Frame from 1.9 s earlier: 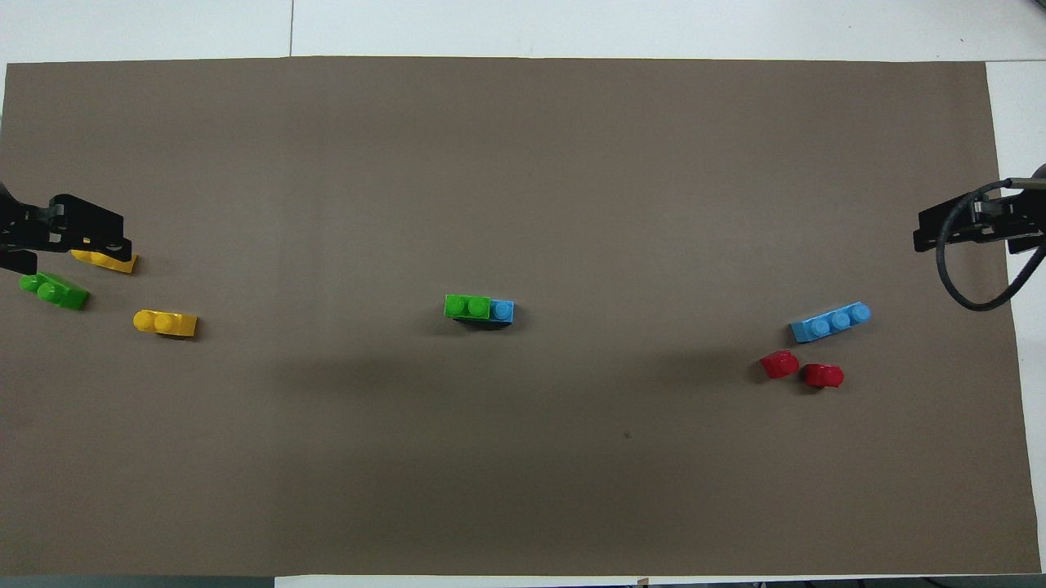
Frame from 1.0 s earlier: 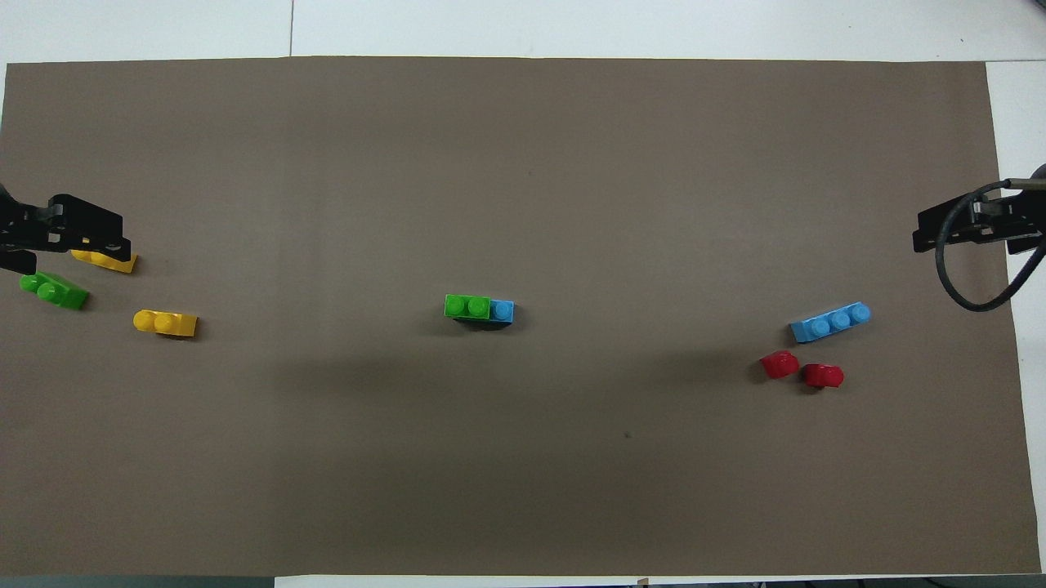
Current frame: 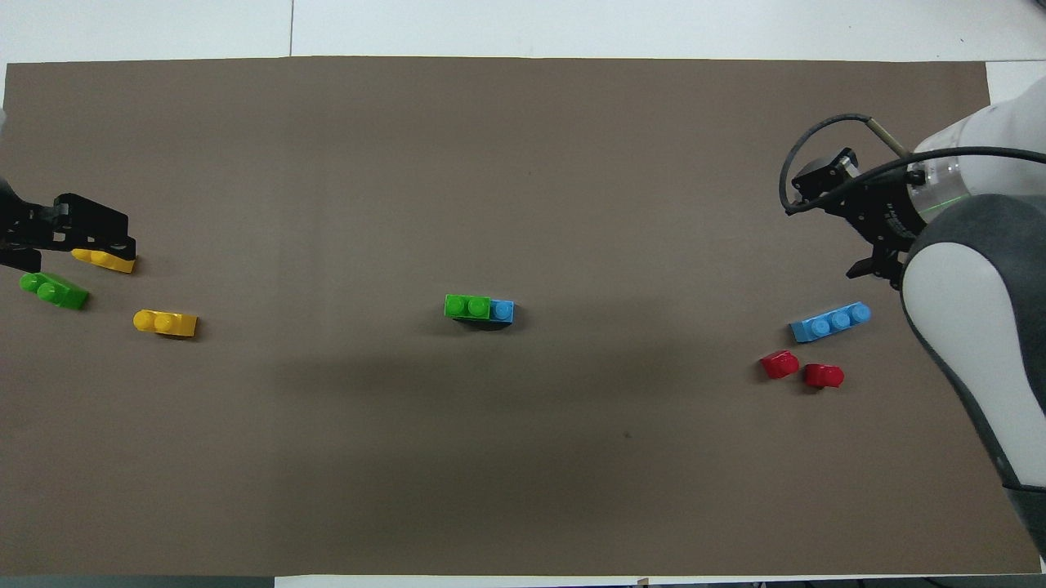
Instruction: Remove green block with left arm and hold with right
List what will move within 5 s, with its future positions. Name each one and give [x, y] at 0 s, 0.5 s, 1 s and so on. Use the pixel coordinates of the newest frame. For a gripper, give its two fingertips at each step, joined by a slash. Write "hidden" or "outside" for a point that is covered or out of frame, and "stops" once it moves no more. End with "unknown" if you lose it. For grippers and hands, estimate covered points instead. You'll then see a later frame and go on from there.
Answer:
green block: [467, 307] [467, 307] [467, 307] [467, 307] [467, 307] [467, 307] [467, 307] [469, 302] [469, 301] [468, 296] [433, 273]
robot's left gripper: [124, 248]/[35, 260] [170, 263]/[83, 292] [300, 281]/[248, 345] [391, 286]/[384, 361] [435, 275]/[440, 341] [446, 276]/[454, 339] [451, 284]/[459, 344] [454, 285]/[462, 344] [454, 284]/[462, 343] [457, 286]/[461, 311] [444, 270]/[449, 294]
robot's right gripper: [851, 266]/[794, 210] [707, 299]/[685, 230] [606, 317]/[604, 249] [558, 334]/[559, 269] [531, 342]/[534, 281] [514, 340]/[520, 282] [500, 337]/[508, 281] [498, 321]/[502, 291] [498, 316]/[501, 295] [498, 316]/[501, 295] [489, 300]/[492, 279]

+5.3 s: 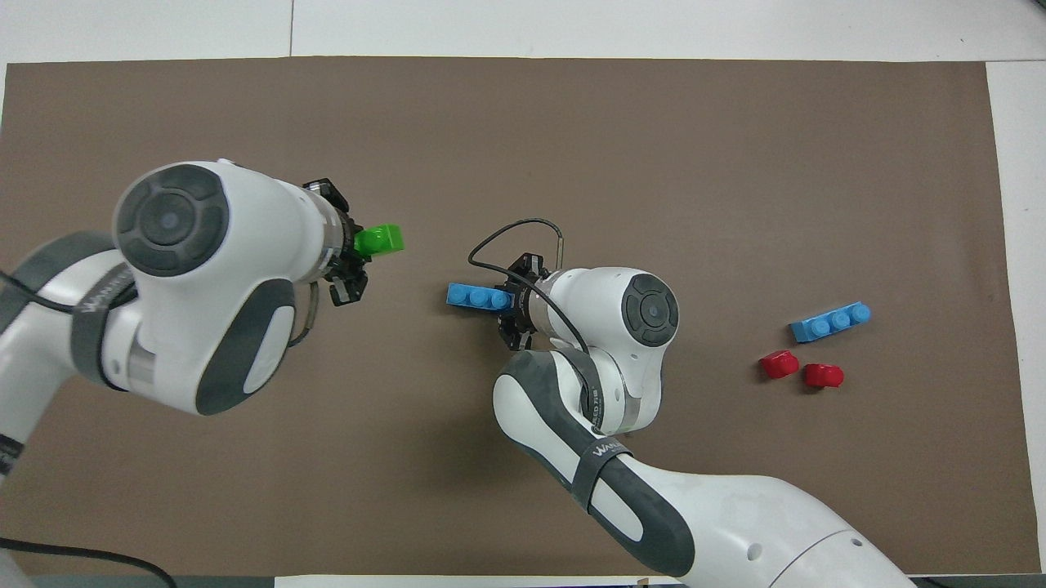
green block: [376, 240] [278, 241] [200, 251] [202, 250] [208, 251] [215, 252] stops
long blue block: [479, 297] [513, 278] [637, 231] [778, 228] [770, 252] [769, 259] stops
robot's left gripper: [354, 231]/[362, 256] [266, 225]/[271, 252] [182, 239]/[175, 264] [194, 230]/[183, 251] [204, 231]/[193, 250] [211, 231]/[199, 249] [212, 230]/[200, 248] [215, 214]/[187, 251] [186, 189]/[145, 238] [156, 194]/[88, 231] [123, 230]/[35, 254]
robot's right gripper: [496, 311]/[499, 290] [510, 299]/[513, 278] [657, 234]/[655, 211] [812, 240]/[806, 219] [784, 260]/[779, 240] [783, 266]/[776, 237] [811, 260]/[796, 201] [870, 260]/[836, 200] [941, 258]/[869, 220] [969, 251]/[883, 241] [989, 249]/[903, 242]

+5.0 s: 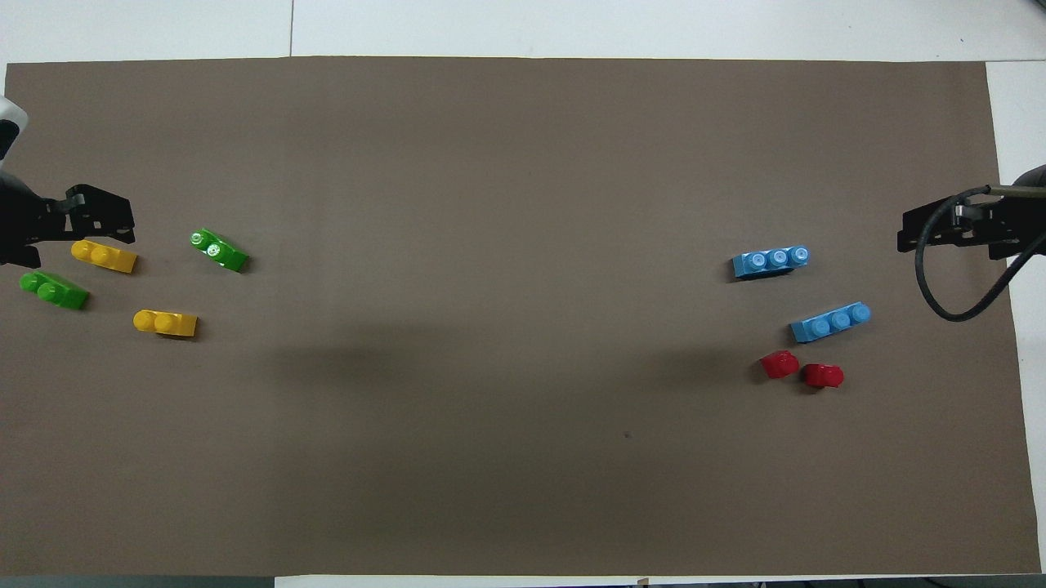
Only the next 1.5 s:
robot's left gripper: [122, 232]/[33, 256] [106, 251]/[13, 274] [113, 270]/[20, 283] [110, 271]/[18, 281]

